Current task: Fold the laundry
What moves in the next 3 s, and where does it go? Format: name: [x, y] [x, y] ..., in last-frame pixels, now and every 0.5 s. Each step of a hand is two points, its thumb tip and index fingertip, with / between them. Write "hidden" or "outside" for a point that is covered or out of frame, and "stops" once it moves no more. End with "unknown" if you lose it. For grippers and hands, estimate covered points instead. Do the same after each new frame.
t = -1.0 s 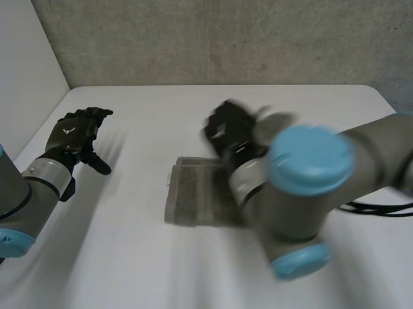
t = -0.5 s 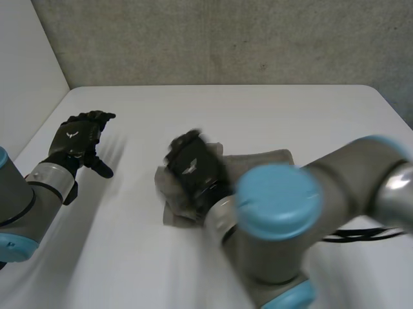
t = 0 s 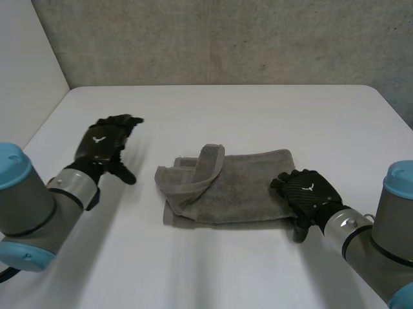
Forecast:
grey towel: [227, 188] [230, 188] [229, 188] [228, 188] [226, 190] [224, 193] [222, 194]
left hand: [134, 182]/[143, 120] [203, 200]/[225, 140] [201, 201]/[219, 141] [181, 197]/[189, 140] [156, 191]/[157, 132] [152, 177]/[152, 113] [150, 169]/[148, 101]
right hand: [298, 240]/[272, 185] [297, 236]/[273, 180] [296, 235]/[274, 183] [298, 230]/[277, 186] [278, 225]/[260, 187] [223, 219]/[215, 185] [190, 216]/[188, 184]

